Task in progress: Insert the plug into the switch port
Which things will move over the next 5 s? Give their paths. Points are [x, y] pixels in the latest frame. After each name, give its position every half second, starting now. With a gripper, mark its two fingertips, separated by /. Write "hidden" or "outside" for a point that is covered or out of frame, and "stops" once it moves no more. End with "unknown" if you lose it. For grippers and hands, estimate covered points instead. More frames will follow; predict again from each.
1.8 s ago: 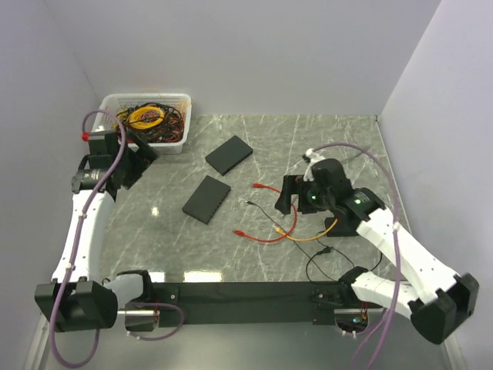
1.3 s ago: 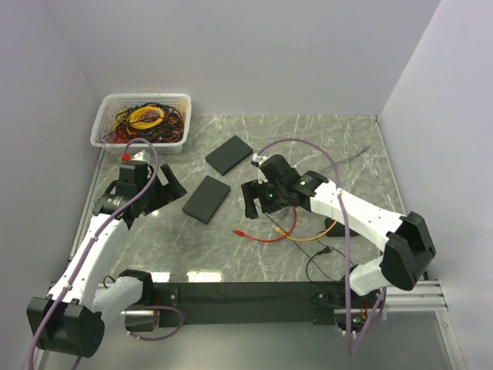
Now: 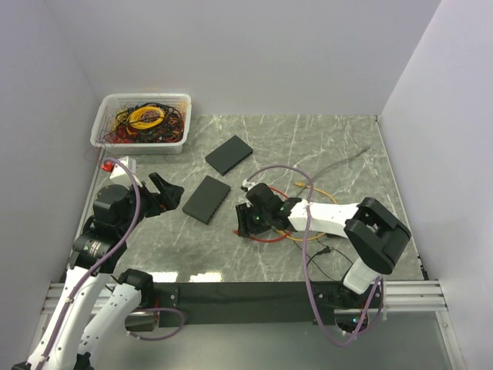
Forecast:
red ethernet cable: [270, 215] [270, 215] [272, 219] [277, 214] [285, 211] [282, 211] [273, 206] [267, 205] [266, 206] stops
robot's left gripper: [158, 194]/[182, 187] [157, 194]/[181, 187] [156, 194]/[180, 187] [156, 194]/[180, 186] [166, 201]/[191, 192] [177, 196]/[201, 188] [178, 187]/[196, 179] [190, 196]/[206, 189] [193, 198]/[207, 190] stops
robot's right gripper: [239, 234]/[250, 230] [239, 236]/[246, 234] [243, 237]/[244, 236] [250, 225]/[251, 224] [263, 214]/[264, 213] [256, 225]/[257, 225] [236, 216]/[237, 215] [228, 218]/[229, 217] [226, 219]/[228, 218] stops

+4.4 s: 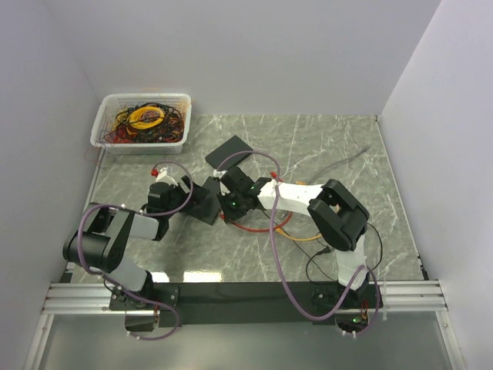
black network switch: [207, 200] [207, 200] [209, 200] [211, 199] [212, 199] [212, 198] [213, 197] [216, 195] [219, 195] [221, 195] [223, 196]
robot's left gripper: [195, 198]/[209, 191] [195, 197]/[210, 191] [198, 197]/[213, 190] [199, 197]/[214, 191] [200, 196]/[215, 190] [202, 194]/[217, 190] [205, 192]/[220, 189] [207, 190]/[221, 189] [210, 190]/[222, 190] [213, 193]/[225, 194] [215, 193]/[227, 195]
robot's right gripper: [226, 221]/[227, 221] [226, 222]/[227, 221] [227, 221]/[228, 221] [229, 219]/[230, 218] [230, 218]/[232, 217] [229, 219]/[230, 218] [229, 221]/[230, 220] [233, 217]/[234, 216] [237, 215]/[238, 214] [241, 215]/[242, 214] [242, 216]/[243, 215]

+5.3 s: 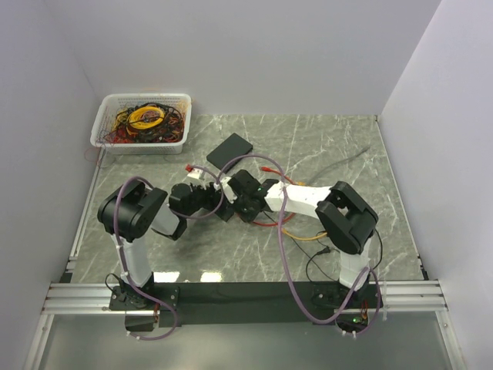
black network switch: [223, 197] [226, 195] [229, 194] [232, 195] [235, 199] stops
red ethernet cable: [267, 199] [269, 197] [272, 194] [275, 197] [277, 202] [277, 202] [278, 204] [279, 211] stops
robot's left gripper: [220, 192]/[231, 196] [222, 190]/[232, 193] [223, 190]/[232, 193] [225, 192]/[234, 194] [224, 196]/[239, 200] [203, 197]/[221, 199] [204, 206]/[223, 204] [211, 205]/[229, 206] [212, 205]/[230, 206] [213, 204]/[231, 205] [216, 202]/[233, 206]
robot's right gripper: [243, 219]/[244, 218] [246, 215]/[247, 214] [245, 208]/[246, 207] [249, 210]/[250, 210] [250, 213]/[251, 212] [246, 209]/[248, 208] [252, 212]/[253, 211] [249, 230]/[250, 229] [249, 225]/[250, 224] [248, 225]/[249, 224] [244, 226]/[246, 225]

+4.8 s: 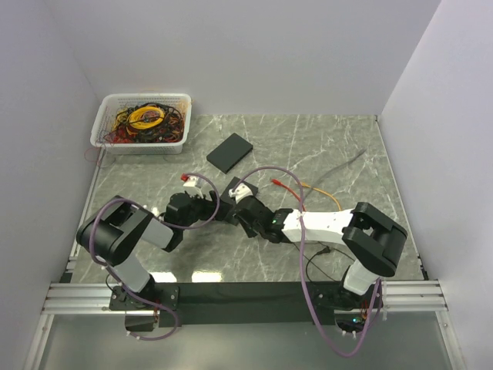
black network switch: [236, 201] [238, 202] [240, 200] [240, 200] [237, 200] [236, 198] [234, 198] [231, 197] [227, 195] [229, 202] [229, 204]
red ethernet cable: [277, 210] [277, 210] [277, 210] [277, 210] [274, 209] [273, 209] [272, 208] [271, 206] [268, 204] [273, 205] [274, 206]
robot's left gripper: [215, 203]/[232, 205] [218, 201]/[235, 205] [220, 199]/[235, 204] [221, 198]/[234, 203] [218, 200]/[230, 204] [218, 200]/[230, 204] [215, 200]/[228, 204] [214, 199]/[227, 202] [209, 198]/[224, 200] [208, 204]/[224, 205] [204, 208]/[222, 207]
robot's right gripper: [246, 225]/[247, 224] [244, 226]/[245, 225] [245, 227]/[246, 226] [244, 225]/[245, 224] [242, 224]/[243, 223] [242, 222]/[243, 221] [239, 220]/[240, 219] [236, 219]/[237, 219] [233, 215]/[234, 214] [225, 210]/[237, 202] [230, 191]/[250, 182]

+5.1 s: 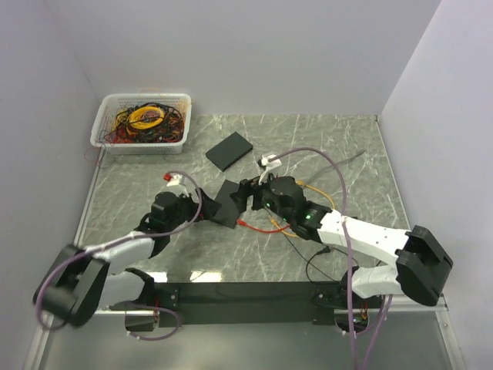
robot's left gripper: [202, 206]/[220, 204] [191, 201]/[211, 198] [187, 199]/[208, 196] [177, 203]/[198, 199] stops
robot's right gripper: [231, 193]/[251, 185] [233, 187]/[251, 186] [258, 175]/[276, 174] [287, 172]/[304, 174] [288, 175]/[304, 175] [289, 179]/[304, 179] [291, 180]/[302, 180] [296, 181]/[300, 181] [299, 179]/[299, 179] [273, 203]/[282, 202] [267, 219]/[274, 218]

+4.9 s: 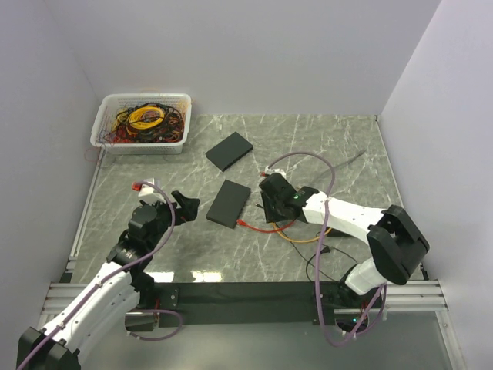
red ethernet cable: [274, 206] [274, 206] [274, 206] [273, 213] [267, 220] [264, 220] stops
yellow ethernet cable: [306, 217] [305, 217] [305, 217] [295, 213] [280, 211] [272, 218] [269, 220] [267, 220] stops
grey ethernet cable: [317, 177] [317, 177] [317, 177] [313, 179] [307, 182] stops
robot's left gripper: [176, 203]/[197, 199] [176, 204]/[197, 200] [176, 204]/[197, 200] [176, 203]/[197, 199] [191, 194]/[207, 200] [209, 198]/[217, 209] [211, 198]/[219, 206] [230, 203]/[238, 211] [241, 205]/[243, 206] [238, 201]/[239, 201] [236, 200]/[237, 200]
robot's right gripper: [268, 217]/[275, 216] [268, 224]/[275, 223] [270, 223]/[272, 223] [267, 207]/[269, 207] [253, 211]/[254, 210] [245, 222]/[245, 220] [244, 225]/[244, 224] [240, 224]/[241, 222] [240, 221]/[240, 220] [242, 222]/[248, 209] [235, 223]/[242, 214]

